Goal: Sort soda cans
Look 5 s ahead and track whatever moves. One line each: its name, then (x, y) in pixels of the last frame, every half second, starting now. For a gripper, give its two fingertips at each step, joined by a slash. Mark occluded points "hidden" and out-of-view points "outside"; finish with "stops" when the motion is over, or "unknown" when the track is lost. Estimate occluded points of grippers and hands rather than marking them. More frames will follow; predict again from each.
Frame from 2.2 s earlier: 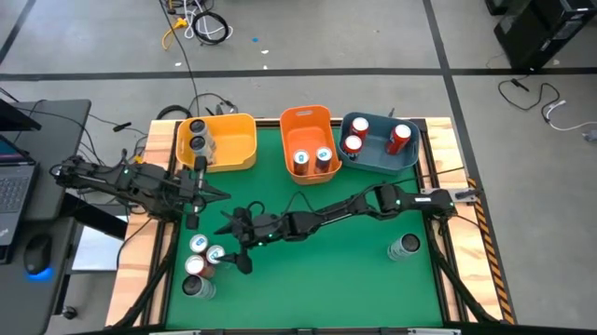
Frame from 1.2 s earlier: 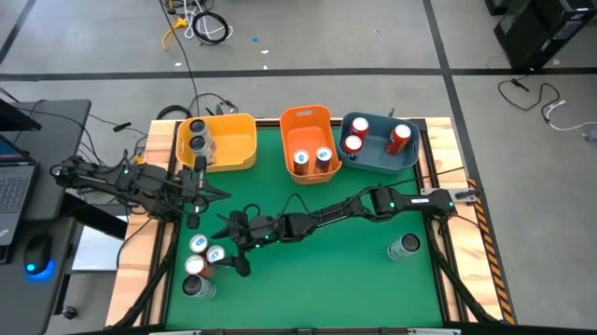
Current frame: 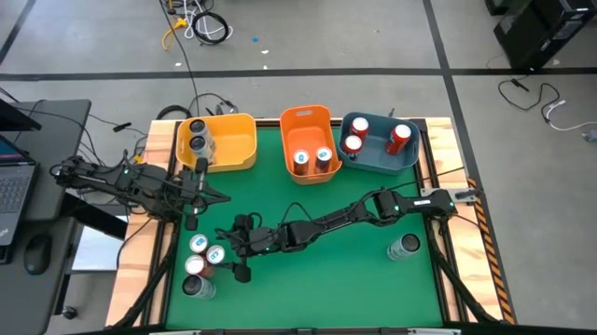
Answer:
slim silver-topped soda can: (220, 256) (220, 256) (221, 256) (232, 245) (262, 203) (297, 145) (315, 124) (316, 138) (316, 138) (317, 141) (318, 143)
robot's right gripper: (216, 266)/(217, 241) (216, 266)/(216, 242) (217, 264)/(216, 251) (222, 257)/(221, 241) (265, 207)/(267, 191) (302, 135)/(309, 121) (311, 122)/(320, 113) (311, 134)/(320, 127) stops

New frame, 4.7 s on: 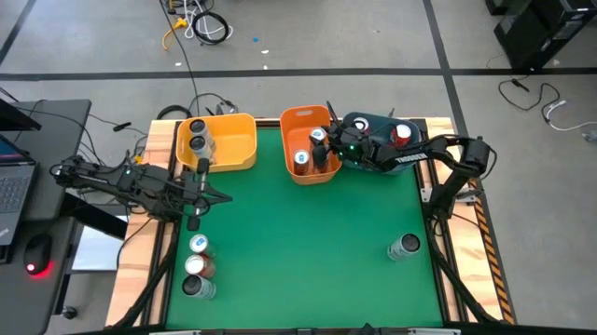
white can with black top: (404, 248) (404, 248) (404, 248) (404, 248) (404, 248) (404, 248) hidden hidden hidden hidden (306, 192)
robot's left gripper: (232, 199)/(232, 199) (232, 199)/(232, 199) (229, 208)/(229, 208) (209, 227)/(209, 227) (198, 271)/(197, 271) (207, 270)/(207, 271) (227, 263)/(227, 264) (233, 257)/(233, 257) (232, 240)/(232, 240) (222, 219)/(222, 219) (222, 209)/(222, 209)
robot's right gripper: (310, 136)/(321, 127) (311, 129)/(324, 118) (309, 156)/(317, 139) (303, 193)/(308, 175) (302, 211)/(306, 192) (321, 233)/(325, 213) (385, 241)/(396, 219) (403, 252)/(417, 233) (402, 260)/(412, 244) (374, 243)/(381, 229) (313, 199)/(316, 184)

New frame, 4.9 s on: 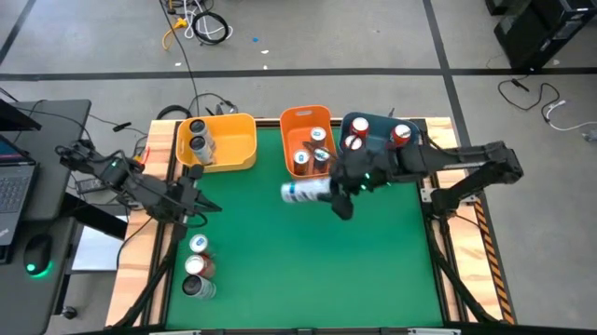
white can with black top: (307, 191) (301, 197) (295, 203) (290, 206) stops
robot's left gripper: (222, 210)/(222, 210) (222, 208)/(222, 208) (226, 207)/(226, 207) (234, 210)/(234, 210) (235, 211)/(235, 211) (240, 205)/(240, 205) (246, 205)/(246, 205) (251, 199)/(251, 199) (270, 200)/(270, 201) (285, 196)/(284, 209) (284, 191)/(283, 210)
robot's right gripper: (320, 201)/(323, 186) (292, 211)/(294, 196) (302, 210)/(302, 195) (300, 214)/(299, 198) (293, 215)/(291, 197) (296, 211)/(292, 191) (306, 182)/(305, 179) (302, 181)/(302, 181) (315, 186)/(315, 186) (321, 195)/(321, 195) (321, 197)/(321, 197)

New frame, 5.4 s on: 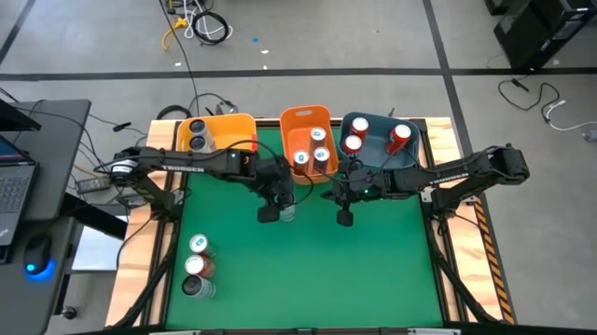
white can with black top: (286, 206) (287, 206) (286, 196) (274, 175) (253, 157) (232, 139) (223, 131) stops
robot's left gripper: (285, 190)/(284, 209) (286, 191)/(285, 210) (288, 193)/(288, 208) (270, 150)/(275, 165) (227, 110)/(239, 121) (220, 123)/(232, 131) (219, 122)/(231, 129) (220, 124)/(231, 130) (216, 122)/(233, 131) (218, 116)/(235, 126) (226, 112)/(238, 124)

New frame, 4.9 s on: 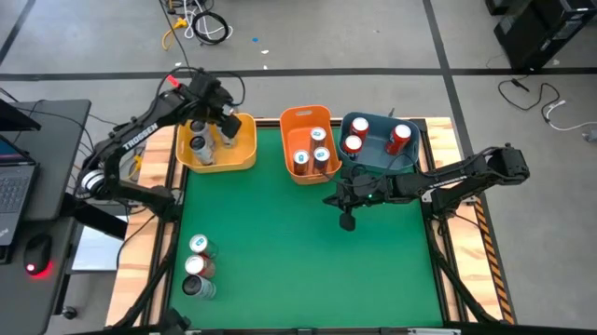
robot's left gripper: (223, 110)/(238, 122) (233, 130)/(234, 131) (236, 175)/(236, 175) (240, 208)/(240, 209) (222, 228)/(224, 236) (202, 234)/(214, 245) (188, 235)/(204, 247) (192, 240)/(207, 253) (194, 234)/(206, 247) (220, 221)/(228, 233) (255, 200)/(260, 212)
robot's right gripper: (323, 203)/(323, 203) (317, 199)/(317, 199) (300, 206)/(300, 205) (289, 211)/(289, 211) (290, 213)/(290, 212) (291, 210)/(291, 209) (292, 211)/(292, 210) (292, 212)/(292, 211) (292, 212)/(292, 211) (291, 211)/(291, 210) (306, 200)/(306, 198)

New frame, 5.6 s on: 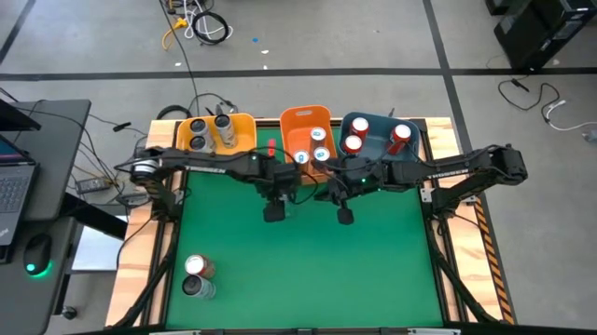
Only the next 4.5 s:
slim silver-topped soda can: (318, 143) (319, 143) (319, 143) (319, 143) (319, 143) (318, 143) (318, 144) (318, 144) (313, 150) (310, 154)
slim silver-topped soda can: (287, 203) (297, 160) (286, 125) (297, 136) (300, 137) (299, 138) (299, 138) (298, 138) (296, 140) (294, 141)
orange plastic bin: (310, 145) (311, 145) (311, 145) (311, 145) (311, 145) (311, 145) (310, 145) (309, 144) (304, 151) (299, 156)
slim copper soda can: (301, 164) (303, 163) (303, 163) (303, 163) (303, 163) (302, 163) (302, 161) (298, 159) (295, 167) (292, 174)
slim copper soda can: (321, 161) (323, 160) (323, 160) (323, 160) (323, 160) (322, 159) (322, 160) (318, 161) (315, 167) (312, 172)
robot's left gripper: (280, 191)/(281, 204) (283, 147)/(287, 162) (274, 115)/(281, 127) (287, 124)/(292, 135) (290, 124)/(295, 135) (289, 126)/(294, 137) (289, 126)/(294, 137) (289, 126)/(293, 137) (287, 127)/(292, 138) (285, 129)/(289, 140)
robot's right gripper: (314, 200)/(314, 199) (317, 208)/(317, 207) (323, 204)/(323, 203) (325, 204)/(324, 203) (330, 185)/(330, 182) (334, 174)/(335, 171) (331, 176)/(331, 169) (322, 174)/(322, 174) (320, 179)/(320, 179) (318, 187)/(318, 186)

